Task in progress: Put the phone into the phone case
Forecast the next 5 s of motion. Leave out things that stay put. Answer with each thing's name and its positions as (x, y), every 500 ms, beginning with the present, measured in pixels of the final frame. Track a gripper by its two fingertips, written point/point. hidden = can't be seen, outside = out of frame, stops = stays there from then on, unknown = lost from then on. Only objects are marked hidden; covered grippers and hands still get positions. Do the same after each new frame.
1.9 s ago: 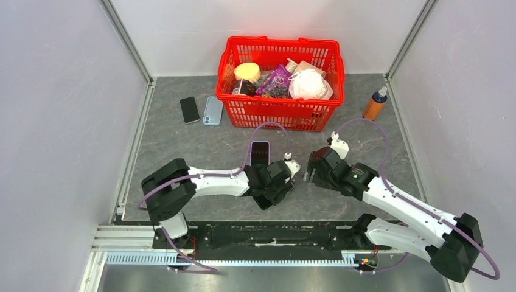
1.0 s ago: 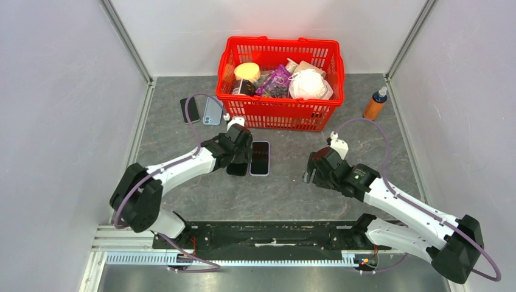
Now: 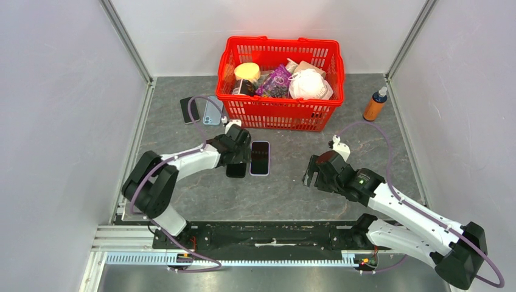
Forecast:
light blue phone case: (213, 111) (213, 111) (213, 111) (213, 111) (212, 113) (210, 116) (209, 119) (227, 142) (263, 174) (287, 182) (293, 184)
robot's left gripper: (228, 157)/(246, 157) (207, 137)/(221, 132) (203, 112)/(208, 109) (204, 107)/(209, 105) (205, 112)/(209, 110) (206, 113)/(206, 113) (200, 110)/(200, 110) (208, 144)/(208, 144) (252, 177)/(252, 177) (285, 183)/(285, 183) (284, 183)/(284, 183)
robot's right gripper: (304, 179)/(324, 184) (302, 179)/(323, 184) (299, 181)/(318, 184) (296, 179)/(316, 181) (293, 178)/(313, 180) (294, 177)/(313, 179) (296, 175)/(316, 178) (296, 173)/(316, 175) (303, 170)/(323, 173) (309, 173)/(330, 178) (308, 176)/(329, 181)

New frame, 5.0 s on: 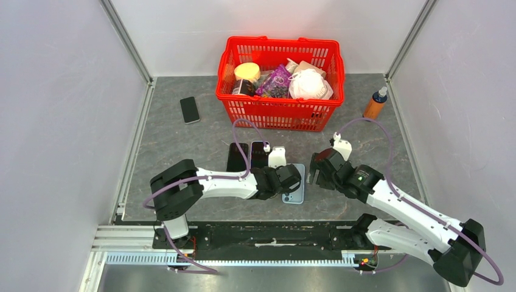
bare black phone: (189, 110) (189, 110) (189, 110) (189, 110) (189, 110) (189, 110) (190, 110) (191, 114) (193, 125) (203, 141) (214, 160)
robot's left gripper: (284, 183)/(284, 183) (260, 164)/(278, 161) (182, 132)/(198, 119) (185, 107)/(202, 100) (187, 114)/(204, 109) (183, 117)/(201, 112) (182, 117)/(199, 112) (184, 118)/(198, 113) (187, 131)/(200, 125) (202, 151)/(216, 144) (213, 169)/(226, 162)
robot's right gripper: (308, 176)/(329, 181) (307, 176)/(329, 180) (299, 172)/(322, 175) (293, 170)/(315, 171) (289, 169)/(311, 169) (287, 169)/(308, 169) (287, 169)/(308, 169) (286, 169)/(307, 169) (282, 165)/(303, 166) (270, 159)/(289, 160) (256, 154)/(272, 158)

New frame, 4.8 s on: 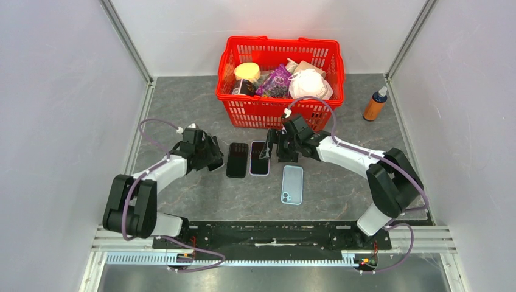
bare black phone: (212, 154) (217, 172) (217, 176) (217, 179) (219, 178) (239, 167) (287, 172) (294, 182) stops
robot's left gripper: (209, 163)/(222, 156) (214, 180)/(227, 173) (214, 187)/(227, 179) (215, 189)/(227, 181) (215, 189)/(230, 181) (228, 176)/(242, 172) (253, 176)/(265, 176) (272, 182)/(274, 182) (277, 188)/(278, 188) stops
robot's right gripper: (261, 157)/(278, 160) (237, 161)/(250, 163) (223, 171)/(233, 172) (221, 172)/(224, 172) (222, 171)/(222, 171) (242, 160)/(242, 160) (294, 166)/(294, 166) (299, 178)/(299, 178) stops

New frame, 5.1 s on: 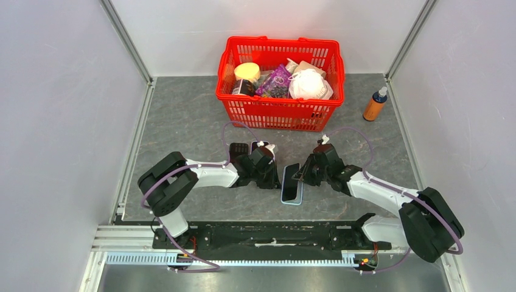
robot's right gripper: (295, 177)/(296, 178) (300, 181)/(307, 184) (302, 180)/(311, 183) (302, 180)/(310, 182) (301, 179)/(307, 180) (299, 178)/(313, 182) (303, 194)/(310, 196) (303, 198)/(305, 198) (304, 199)/(305, 199) (304, 201)/(304, 201) (282, 201)/(282, 201)

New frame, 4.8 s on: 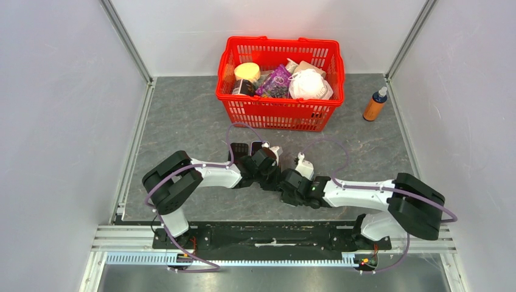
light blue phone case: hidden (302, 187) (302, 187) (302, 187) (293, 186) (285, 186) (286, 190) (286, 199) stops
bare black phone: hidden (302, 186) (302, 186) (302, 186) (293, 186) (285, 186) (286, 190) (286, 199) stops
robot's left gripper: (285, 190)/(285, 190) (286, 189)/(286, 189) (284, 187)/(285, 187) (277, 185)/(279, 185) (266, 175)/(270, 175) (276, 170)/(281, 170) (284, 165)/(286, 165) (299, 183)/(301, 183) (290, 177)/(295, 179) (260, 204)/(268, 208) (257, 217)/(266, 223)
robot's right gripper: (284, 200)/(284, 200) (301, 192)/(302, 192) (308, 189)/(328, 195) (295, 188)/(315, 193) (269, 198)/(290, 198) (298, 170)/(318, 177) (308, 172)/(329, 180) (308, 182)/(329, 189) (301, 194)/(317, 197) stops

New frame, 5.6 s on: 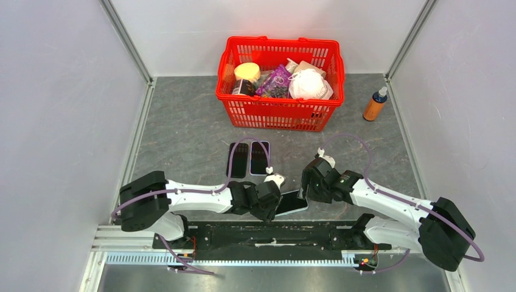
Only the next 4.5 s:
robot's left gripper: (264, 211)/(273, 216) (263, 201)/(272, 205) (264, 200)/(273, 204) (265, 200)/(274, 204) (266, 199)/(275, 203) (258, 196)/(268, 199) (269, 191)/(276, 192) (270, 193)/(273, 194) (262, 195)/(274, 200) (279, 183)/(292, 199)
robot's right gripper: (299, 196)/(315, 198) (298, 198)/(313, 200) (305, 201)/(309, 202) (308, 203)/(308, 203) (308, 195)/(316, 197) (305, 193)/(313, 195) (304, 195)/(309, 196) (304, 196)/(307, 196) (297, 193)/(313, 196) (314, 183)/(336, 189)

